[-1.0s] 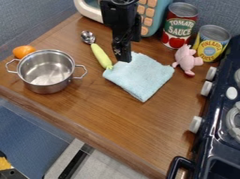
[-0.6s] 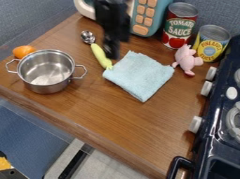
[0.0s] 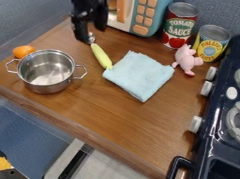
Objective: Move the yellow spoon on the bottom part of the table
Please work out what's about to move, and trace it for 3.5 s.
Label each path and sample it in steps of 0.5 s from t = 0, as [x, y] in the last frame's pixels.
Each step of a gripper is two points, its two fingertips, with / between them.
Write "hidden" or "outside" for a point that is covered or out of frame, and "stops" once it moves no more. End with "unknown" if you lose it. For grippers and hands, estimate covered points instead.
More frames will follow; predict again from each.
yellow-handled spoon: [97, 50] [98, 50] [102, 50] [99, 46] [96, 23] [117, 51] [123, 105] [116, 130]
light blue cloth: [138, 76] [138, 76] [138, 76] [143, 76] stops
black robot gripper: [83, 42]/[101, 31] [92, 51]/[113, 42] [95, 58]/[112, 52] [93, 51]/[102, 45] [89, 28]/[96, 23] [108, 59]/[115, 51] [114, 112]/[121, 103] [107, 136]/[116, 126]

